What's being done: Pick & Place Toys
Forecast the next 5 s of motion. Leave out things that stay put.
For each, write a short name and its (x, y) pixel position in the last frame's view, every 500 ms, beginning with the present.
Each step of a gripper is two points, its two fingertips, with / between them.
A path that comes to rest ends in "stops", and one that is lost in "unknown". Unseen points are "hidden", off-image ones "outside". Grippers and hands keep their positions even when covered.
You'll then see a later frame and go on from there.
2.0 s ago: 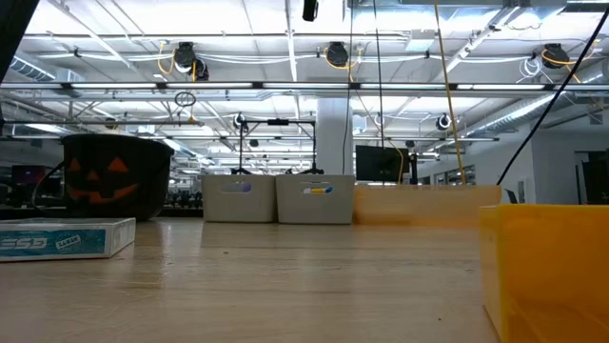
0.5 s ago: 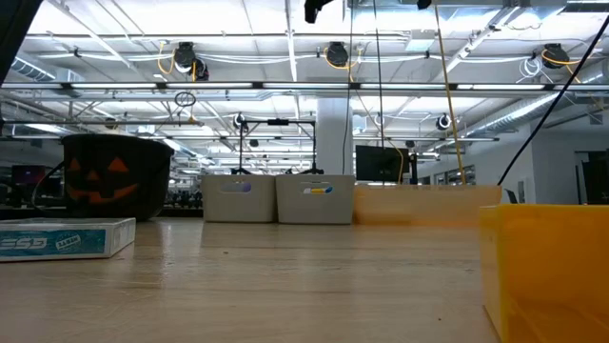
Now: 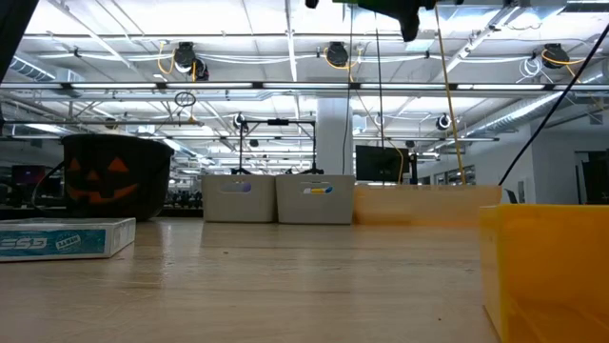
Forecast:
green toy block: (352, 0) (354, 1) hidden hidden hidden hidden hidden hidden (350, 35) (342, 92) (323, 127)
robot's left gripper: outside outside outside outside outside outside outside outside (352, 21)/(357, 11) (336, 100)/(343, 94) (312, 137)/(321, 134)
robot's right gripper: outside/(357, 2) outside/(358, 4) outside outside outside outside outside outside/(366, 2) (397, 28)/(398, 49) (401, 46)/(404, 69) (380, 51)/(384, 81)

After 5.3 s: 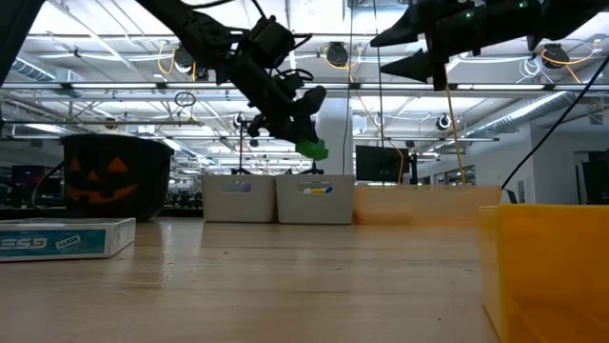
green toy block: (312, 149) (314, 166) (316, 183) (315, 189) (314, 191) (314, 195) stops
robot's left gripper: (309, 144)/(317, 141) (317, 170)/(326, 167) (322, 179)/(332, 177) (320, 182)/(333, 178) (322, 166)/(335, 161) (323, 163)/(343, 149) (310, 92)/(325, 72) outside outside outside outside
robot's right gripper: (370, 46)/(379, 69) (377, 46)/(389, 63) (387, 31)/(396, 49) (388, 30)/(395, 49) (388, 31)/(395, 50) (388, 31)/(395, 50) (388, 30)/(396, 49) (388, 30)/(396, 49) (389, 19)/(395, 41) (390, 0)/(394, 32) outside

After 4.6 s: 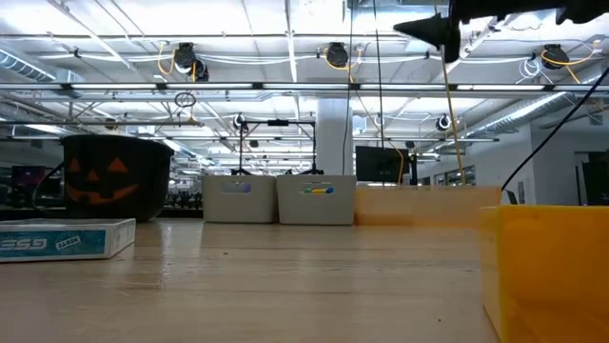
robot's right gripper: outside/(391, 23) outside outside outside/(559, 74) outside outside (454, 110)/(418, 119) (468, 121)/(426, 129) (522, 147)/(463, 150) (461, 89)/(416, 117) (449, 87)/(411, 118)

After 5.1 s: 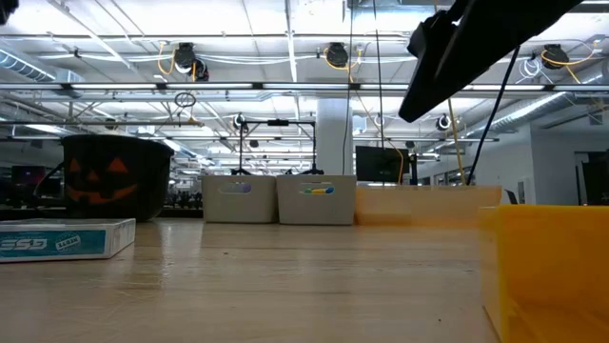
orange plush die: hidden hidden hidden hidden hidden hidden hidden hidden (15, 63) (129, 52) (212, 70)
robot's left gripper: outside outside outside outside outside outside outside outside outside (137, 37)/(140, 16) (203, 65)/(208, 52)
robot's right gripper: (438, 91)/(406, 121) (390, 105)/(378, 129) (364, 89)/(359, 120) (364, 75)/(358, 116) (370, 73)/(361, 116) (367, 80)/(356, 118) (361, 84)/(352, 120) (366, 89)/(353, 120) (370, 114)/(356, 134) (368, 109)/(366, 125) (355, 77)/(366, 103)

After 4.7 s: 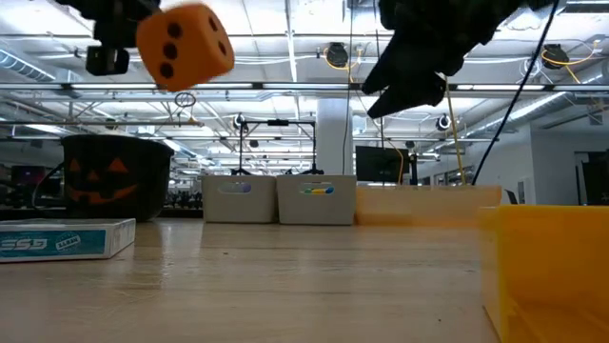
orange plush die: (186, 47) (230, 85) (252, 122) (252, 149) (254, 164) (255, 176) (254, 184) (251, 189) (247, 191) (245, 193) (243, 195)
robot's left gripper: (170, 45)/(173, 28) (223, 76)/(228, 66) (240, 108)/(248, 100) (241, 133)/(250, 126) (241, 149)/(250, 143) (248, 162)/(256, 156) (245, 172)/(254, 166) (240, 177)/(249, 171) (236, 180)/(253, 170) (237, 180)/(261, 166) (227, 166)/(250, 151)
robot's right gripper: (364, 93)/(370, 116) (352, 78)/(364, 103) (365, 58)/(371, 81) (381, 71)/(387, 89) stops

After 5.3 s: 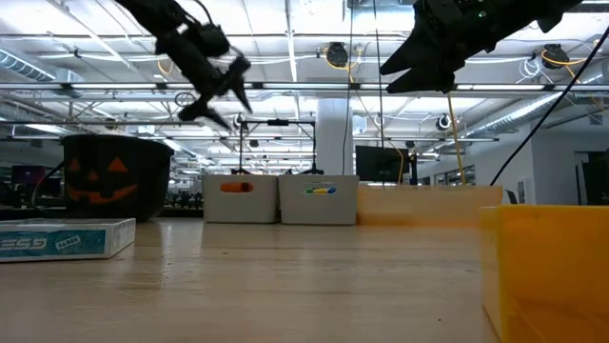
robot's left gripper: (233, 132)/(252, 114) outside outside outside outside outside outside outside outside outside outside
robot's right gripper: (379, 73)/(386, 90) (380, 74)/(385, 90) (380, 74)/(385, 90) (380, 74)/(385, 90) (380, 74)/(385, 90) (380, 74)/(385, 90) (375, 64)/(382, 82) outside/(365, 22) outside/(365, 9) outside outside/(423, 8)

